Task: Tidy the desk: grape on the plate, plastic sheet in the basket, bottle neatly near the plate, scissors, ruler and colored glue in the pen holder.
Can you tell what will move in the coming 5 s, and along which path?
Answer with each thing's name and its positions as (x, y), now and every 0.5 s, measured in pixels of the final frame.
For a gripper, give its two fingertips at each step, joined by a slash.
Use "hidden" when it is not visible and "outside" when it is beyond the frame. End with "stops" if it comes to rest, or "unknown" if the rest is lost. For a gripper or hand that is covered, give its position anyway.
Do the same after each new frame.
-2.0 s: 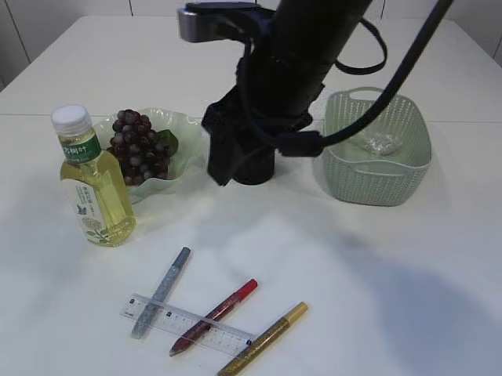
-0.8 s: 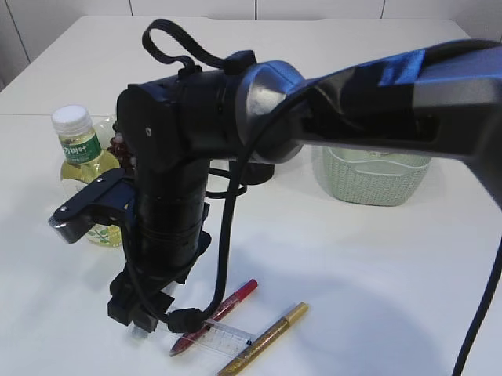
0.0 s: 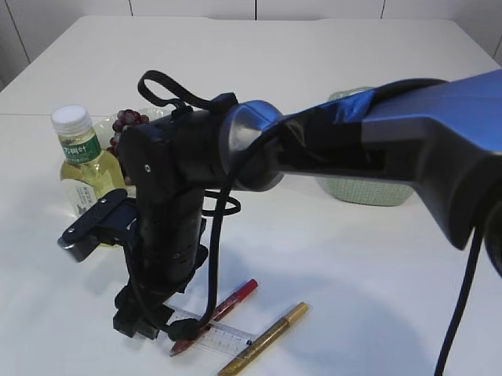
clear plastic ruler: (189, 326) (189, 326) (189, 326) (191, 323) (190, 316) (197, 318) (190, 305) (197, 277) (223, 222) (229, 152) (246, 87)
robot's right gripper: (142, 333)/(168, 291) (152, 336)/(176, 294) (156, 339)/(179, 296) (162, 330)/(175, 305) (163, 326)/(175, 303) (170, 329)/(182, 305) (159, 314)/(175, 293) (171, 284)/(191, 268) (204, 227)/(223, 214) (207, 130)/(226, 117) (226, 83)/(246, 71)

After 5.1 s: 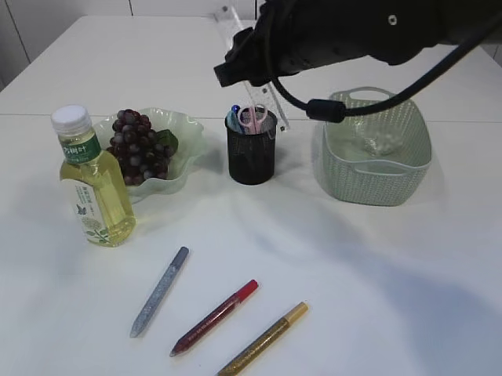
clear plastic ruler: (253, 72) (243, 59) (243, 64) (244, 73) (247, 80) (250, 94) (257, 128) stops
robot's left gripper: outside outside outside outside outside outside outside outside outside outside (103, 41)/(126, 42)
robot's right gripper: (233, 59)/(253, 48) (229, 28)/(248, 21) (224, 45)/(242, 37) (233, 54)/(250, 47) (237, 61)/(254, 55) (239, 68)/(258, 62) (237, 78)/(262, 70) (262, 49)/(291, 41) (338, 131)/(368, 123) (346, 118)/(380, 113) (416, 142)/(456, 138)

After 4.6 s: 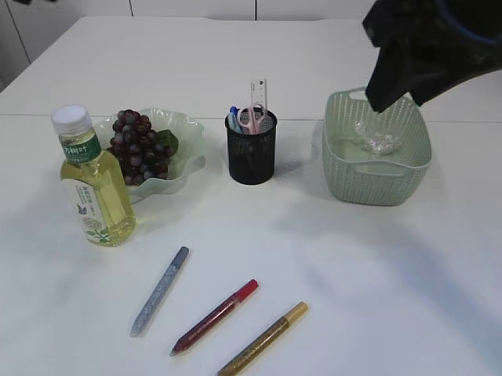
robot's left gripper: outside (124, 67)/(147, 70) (178, 161)/(198, 166) (150, 233)/(172, 240) (152, 264)/(174, 272) (161, 270)/(182, 278) (166, 280)/(186, 288) (171, 278)/(191, 285) (174, 280)/(194, 287) (173, 287)/(193, 294) (176, 288)/(192, 294)
robot's right gripper: (373, 99)/(410, 94) (422, 205)/(462, 200) (431, 259)/(469, 251) (434, 258)/(471, 249) stops

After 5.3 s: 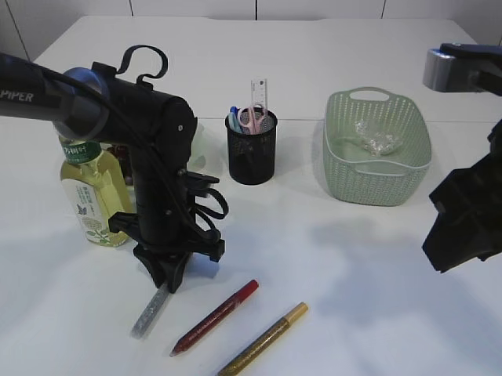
silver glitter glue pen: (162, 294) (165, 289) (183, 220) (201, 150) (227, 96) (252, 76) (258, 80) (256, 89) (257, 93) (258, 105) (261, 139)
robot's left gripper: (179, 290)/(186, 292) (181, 287)/(186, 288) (186, 245)/(190, 246) (202, 168)/(206, 169) (246, 85)/(251, 86) (272, 69)/(276, 69) (278, 63)/(282, 64) (276, 77)/(280, 78) (276, 82)/(280, 83) (274, 85)/(282, 87) (273, 86)/(283, 88)

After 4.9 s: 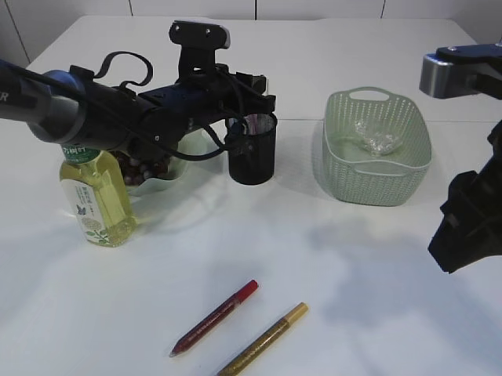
robot's left gripper: (273, 86)/(283, 87) (271, 82)/(283, 84) (233, 93)/(246, 96) (202, 186)/(217, 193) (198, 253)/(212, 265) (233, 278)/(247, 289) (224, 309)/(237, 321) (222, 319)/(234, 332) (222, 316)/(235, 331) (220, 321)/(233, 336) (220, 323)/(233, 338)
robot's right gripper: (443, 259)/(475, 243) (443, 259)/(475, 243) (445, 258)/(478, 242) (440, 256)/(477, 246) (447, 257)/(486, 248) (450, 259)/(486, 246) stops

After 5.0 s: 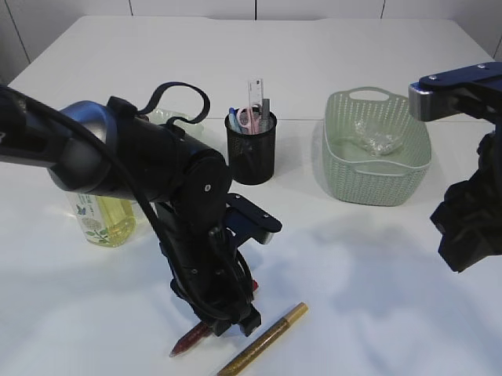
red glitter glue pen: (215, 317) (215, 319) (217, 322) (223, 313) (232, 263) (246, 192) (255, 94) (247, 51) (253, 67) (257, 80) (260, 115)
robot's left gripper: (220, 323)/(233, 338) (222, 325)/(231, 336) (224, 328)/(228, 332) (230, 331)/(233, 335) (253, 267)/(257, 270) (253, 217)/(257, 220) (259, 84)/(264, 85) (272, 62)/(277, 63) (276, 63)/(279, 63) (276, 78)/(280, 79) (275, 79)/(281, 80)

